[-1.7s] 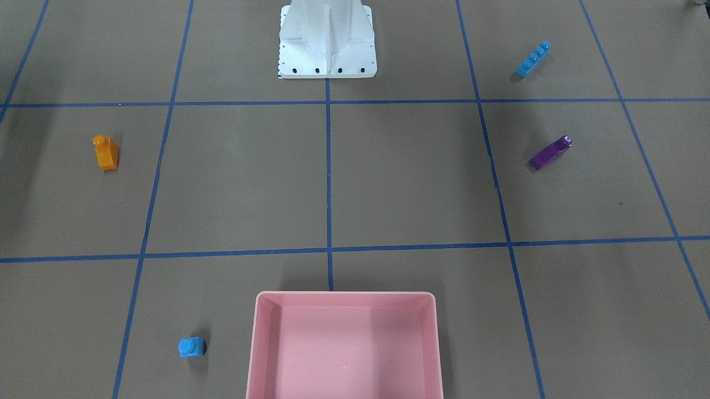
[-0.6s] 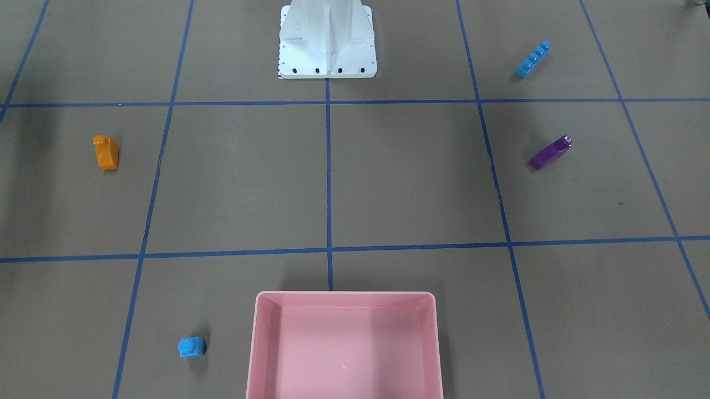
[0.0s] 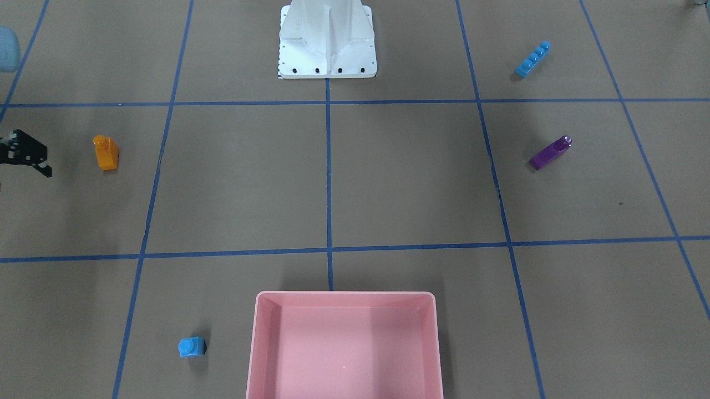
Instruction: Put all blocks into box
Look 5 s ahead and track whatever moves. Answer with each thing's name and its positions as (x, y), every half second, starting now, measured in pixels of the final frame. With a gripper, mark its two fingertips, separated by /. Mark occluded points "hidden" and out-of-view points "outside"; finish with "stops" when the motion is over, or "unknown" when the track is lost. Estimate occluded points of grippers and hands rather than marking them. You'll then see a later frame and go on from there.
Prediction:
orange block: (106, 153) (106, 153) (107, 153) (107, 152) (107, 152) (97, 158) (87, 165) (126, 188) (182, 217) (239, 246) (273, 277)
robot's left gripper: outside outside outside outside outside/(700, 141) (693, 156)/(648, 141) (622, 150)/(583, 131) (588, 147)/(554, 126) (580, 152)/(549, 131) (580, 160)/(550, 139) (573, 164)/(544, 142)
robot's right gripper: (50, 175)/(2, 189) (124, 165)/(82, 175) (127, 151)/(87, 159) (127, 143)/(92, 151) (113, 142)/(99, 145) (85, 143)/(70, 146) (89, 153)/(72, 160) (126, 158)/(107, 169) (211, 183)/(191, 195) (259, 225)/(240, 236) (288, 274)/(268, 285)

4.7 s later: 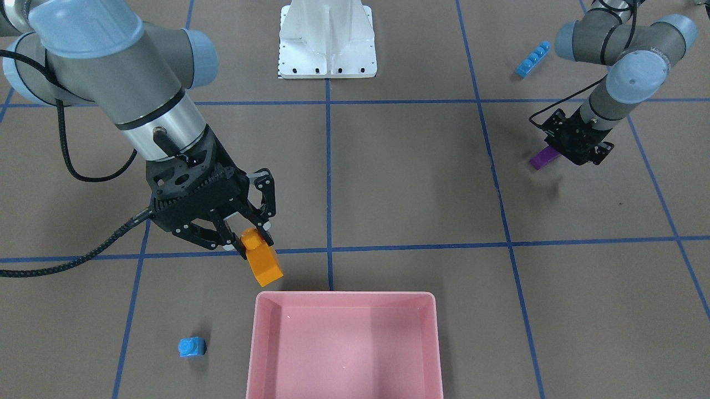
orange block: (261, 257) (281, 290) (300, 323) (320, 356) (326, 353) (335, 348) stops
purple block: (550, 152) (544, 147) (538, 143) (532, 138) (529, 134) (522, 139) (495, 175) (454, 232) (422, 282) (410, 317) (397, 353)
robot's left gripper: (578, 163)/(548, 141) (570, 163)/(543, 142) (559, 153)/(547, 146) (543, 137)/(531, 130) (536, 131)/(524, 123) (535, 136)/(522, 128) (506, 152)/(491, 146) (466, 211)/(448, 206) (412, 283)/(392, 281) (387, 342)/(367, 344) (393, 358)/(374, 361)
robot's right gripper: (270, 244)/(250, 255) (297, 287)/(276, 298) (311, 311)/(290, 322) (326, 339)/(305, 349) (330, 331)/(310, 341) (332, 324)/(279, 343) (250, 310)/(186, 327) (145, 305)/(78, 326) (145, 319)/(85, 342) (186, 328)/(134, 347) (197, 331)/(148, 348)

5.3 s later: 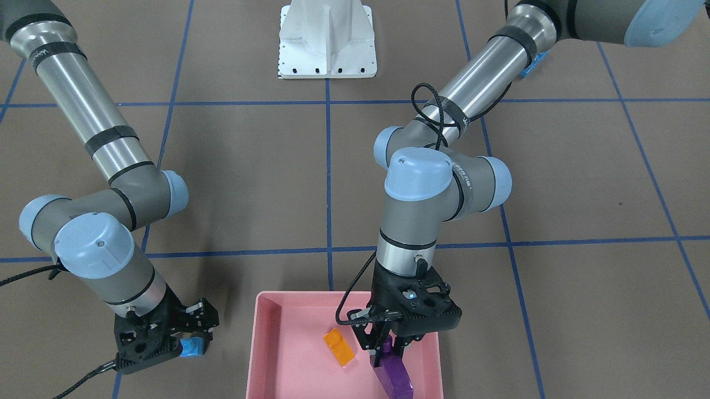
purple block: (390, 371) (380, 371) (373, 370) stops
small blue block: (192, 347) (192, 347) (189, 348) (180, 352) (171, 356) (198, 355) (239, 353) (279, 350) (296, 349) stops
robot's left gripper: (396, 360)/(377, 363) (396, 357)/(371, 360) (401, 347)/(349, 353) (394, 315)/(339, 317) (460, 247)/(412, 247) (530, 178)/(484, 175) (584, 138)/(541, 132) (609, 120)/(568, 109) (618, 102)/(581, 89) (585, 84)/(552, 70) (551, 73)/(521, 60)
robot's right gripper: (208, 337)/(160, 354) (216, 341)/(169, 357) (210, 344)/(171, 357) (203, 353)/(186, 358) (196, 358)/(176, 364) (177, 358)/(154, 364) (206, 355)/(183, 362) (292, 348)/(272, 354) (319, 351)/(290, 359) (356, 330)/(298, 341) (342, 275)/(278, 279)

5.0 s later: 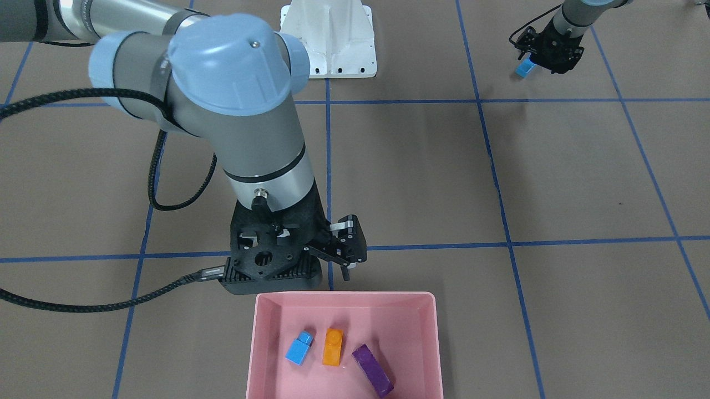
long blue block: (532, 59) (532, 59) (532, 59) (526, 52) (520, 46) (514, 39) (511, 28) (485, 59) (462, 86) (448, 105) (435, 123)
robot's left gripper: (551, 73)/(521, 60) (550, 64)/(520, 51) (547, 62)/(518, 50) (540, 67)/(515, 56) (525, 62)/(514, 58) (515, 41)/(504, 37) (511, 31)/(499, 26) (491, 58)/(479, 53) (464, 95)/(449, 91) (451, 111)/(435, 107) (449, 127)/(432, 122)
robot's right gripper: (344, 277)/(281, 282) (287, 227)/(223, 222) (217, 191)/(152, 184) (164, 181)/(99, 175) (116, 185)/(48, 182) (51, 178)/outside (11, 162)/outside outside outside outside outside

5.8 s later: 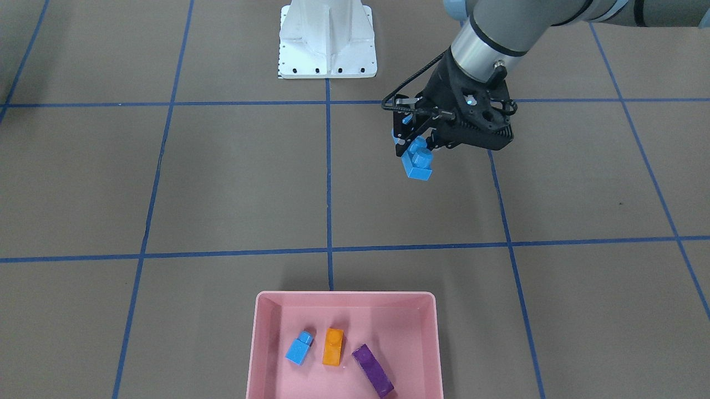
orange block: (333, 347) (333, 347) (333, 347) (333, 347) (332, 346) (332, 345) (332, 345) (332, 345) (332, 345) (332, 345) (342, 362)
purple block: (373, 370) (373, 370) (373, 370) (372, 372) (364, 384) (358, 393) stops
long blue block: (414, 153) (379, 233) (393, 304) (410, 362) (391, 355) (375, 348) stops
green block: hidden hidden hidden hidden hidden hidden (32, 190) (173, 258) (282, 308) (320, 322) (319, 324)
robot's left gripper: (418, 159)/(399, 155) (383, 233)/(363, 231) (401, 330)/(380, 330) (415, 356)/(393, 358) (414, 347)/(363, 348) (459, 356)/(402, 361) (554, 345)/(499, 352) (631, 339)/(575, 345) (655, 334)/(598, 339) (665, 303)/(609, 304) (668, 286)/(613, 284)
robot's right gripper: outside outside outside outside outside outside (23, 193)/outside (215, 257)/(191, 265) (292, 313)/(270, 319) (322, 321)/(300, 325) (330, 323)/(273, 332)

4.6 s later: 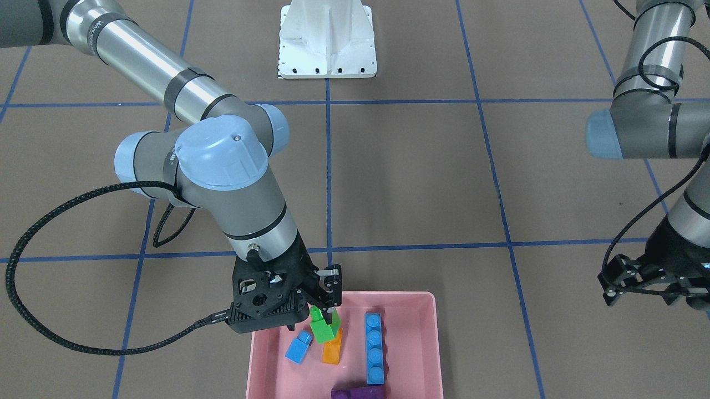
orange block: (332, 345) (343, 364) stops
robot's left gripper: (665, 302)/(610, 302) (669, 282)/(614, 280) (684, 211)/(630, 208) (707, 168)/(652, 162) outside/(696, 153) outside outside outside outside stops
robot's right gripper: (325, 321)/(297, 326) (327, 324)/(269, 333) (244, 297)/(181, 307) (78, 252)/(10, 268) outside outside outside outside outside outside outside

